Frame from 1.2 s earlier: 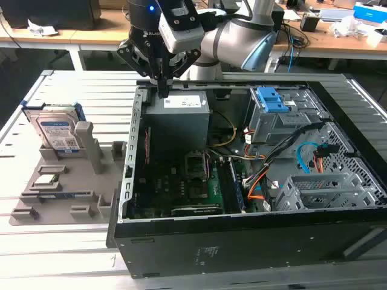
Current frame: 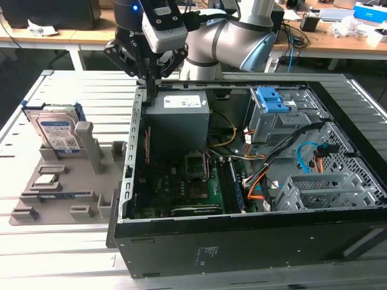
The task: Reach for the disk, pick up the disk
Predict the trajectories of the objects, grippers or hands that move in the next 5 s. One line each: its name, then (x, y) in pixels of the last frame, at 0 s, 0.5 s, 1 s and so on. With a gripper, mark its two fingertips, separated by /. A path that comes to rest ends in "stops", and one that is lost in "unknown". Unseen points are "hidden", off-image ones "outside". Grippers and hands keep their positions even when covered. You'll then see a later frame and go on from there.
black robot gripper: (149, 98)/(154, 98) (142, 98)/(147, 98) (134, 98)/(139, 98) (127, 98)/(132, 97) (120, 98)/(125, 97) (114, 98)/(120, 97) (107, 98)/(113, 97) (99, 98)/(105, 97) (93, 98)/(99, 97) (87, 98)/(93, 97) (80, 98)/(86, 97)

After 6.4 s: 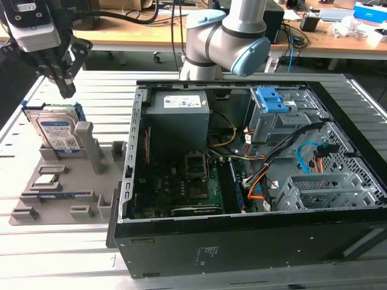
black robot gripper: (65, 98)/(71, 97) (60, 98)/(66, 97) (54, 98)/(60, 97) (46, 98)/(53, 97) (39, 98)/(46, 97) (34, 98)/(40, 97) (28, 98)/(34, 97) (23, 98)/(29, 97) (19, 98)/(25, 97) outside outside

